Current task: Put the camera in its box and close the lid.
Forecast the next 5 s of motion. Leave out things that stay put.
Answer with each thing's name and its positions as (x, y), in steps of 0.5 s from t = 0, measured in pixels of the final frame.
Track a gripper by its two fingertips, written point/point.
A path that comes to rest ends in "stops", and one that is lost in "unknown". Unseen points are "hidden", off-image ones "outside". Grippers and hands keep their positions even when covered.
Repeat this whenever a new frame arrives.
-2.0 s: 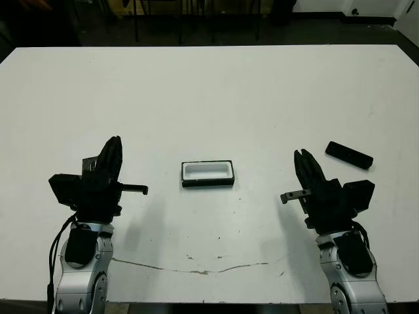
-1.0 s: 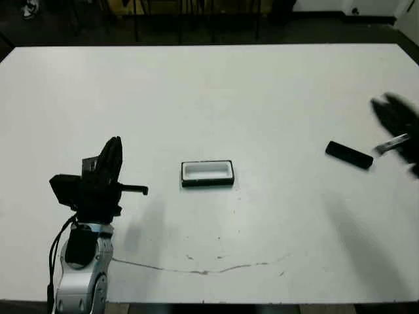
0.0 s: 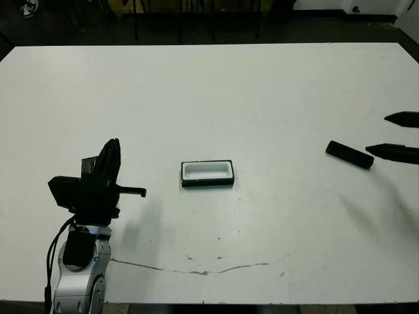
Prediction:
small black camera: (350, 155) (350, 155) (350, 155) (350, 155) (349, 155) (347, 155) (341, 143) (308, 103) (236, 121) (212, 151) (214, 158)
right gripper: (365, 148)/(384, 118) (344, 158)/(362, 131) (338, 169)/(359, 147) (338, 174)/(363, 154) (340, 165)/(364, 152) (339, 161)/(352, 152) (336, 152)/(348, 141) (304, 113)/(312, 98) (238, 131)/(236, 113) (216, 160)/(215, 141) (218, 166)/(217, 148)

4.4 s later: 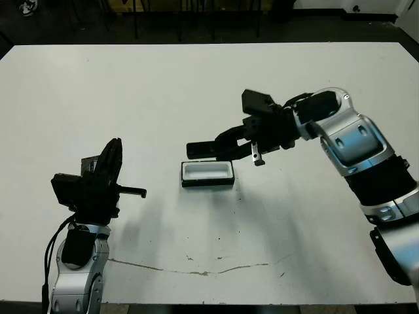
small black camera: (211, 150) (213, 157) (215, 163) (214, 168) (209, 169) stops
left gripper: (115, 138)/(120, 138) (115, 140)/(120, 140) (115, 141)/(120, 141) (116, 142)/(121, 142) (117, 143)/(122, 143) (117, 143)/(122, 143) (114, 141)/(119, 141) (99, 131)/(106, 131) (84, 121)/(93, 121) (73, 130)/(93, 128) (69, 169)/(111, 161)
right gripper: (216, 158)/(215, 139) (218, 165)/(216, 146) (220, 171)/(218, 153) (219, 175)/(217, 158) (214, 176)/(212, 160) (213, 176)/(209, 159) (224, 175)/(216, 155) (247, 159)/(250, 140) (269, 144)/(284, 126) (285, 137)/(303, 123) (289, 143)/(298, 136)

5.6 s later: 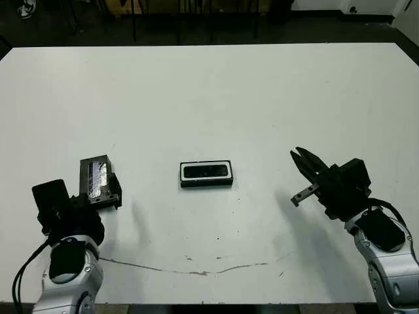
black box lid: (96, 183) (96, 183) (96, 183) (97, 183) (104, 179) (110, 170) (127, 150) (153, 125) (171, 133) (185, 144) (193, 162)
left gripper: (73, 194)/(114, 173) (69, 188)/(124, 177) (73, 189)/(124, 178) (76, 196)/(120, 183) (84, 193)/(121, 182) (89, 182)/(125, 177) (105, 154)/(136, 162) (130, 116)/(151, 140) (151, 121)/(164, 145) (165, 134)/(177, 156) (174, 151)/(186, 171)

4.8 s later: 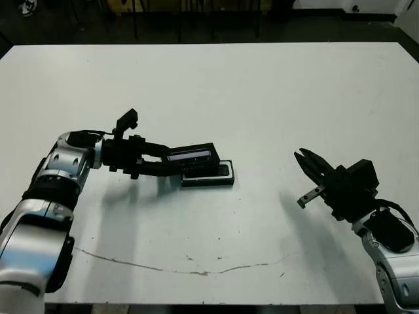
black box lid: (191, 160) (197, 164) (200, 165) (203, 165) (206, 167) (207, 169) (208, 170) stops
left gripper: (172, 149)/(184, 169) (178, 155)/(190, 175) (181, 157)/(192, 178) (184, 157)/(193, 180) (189, 158)/(193, 184) (190, 158)/(192, 187) (191, 158)/(192, 188) (194, 158)/(195, 188) (196, 158)/(196, 187) (196, 158)/(195, 188) (202, 158)/(196, 192)

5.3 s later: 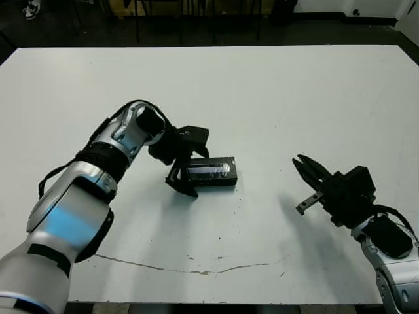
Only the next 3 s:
left gripper: (209, 158)/(198, 196) (204, 158)/(196, 197) (165, 161)/(160, 200) (177, 129)/(186, 152) (189, 109)/(208, 119) (203, 137)/(214, 142) (214, 158)/(219, 162)
right gripper: (293, 158)/(298, 154) (292, 159)/(297, 155) (292, 159)/(297, 156) (296, 154)/(302, 151) (300, 149)/(306, 147) (303, 149)/(309, 147) (305, 148)/(312, 147)

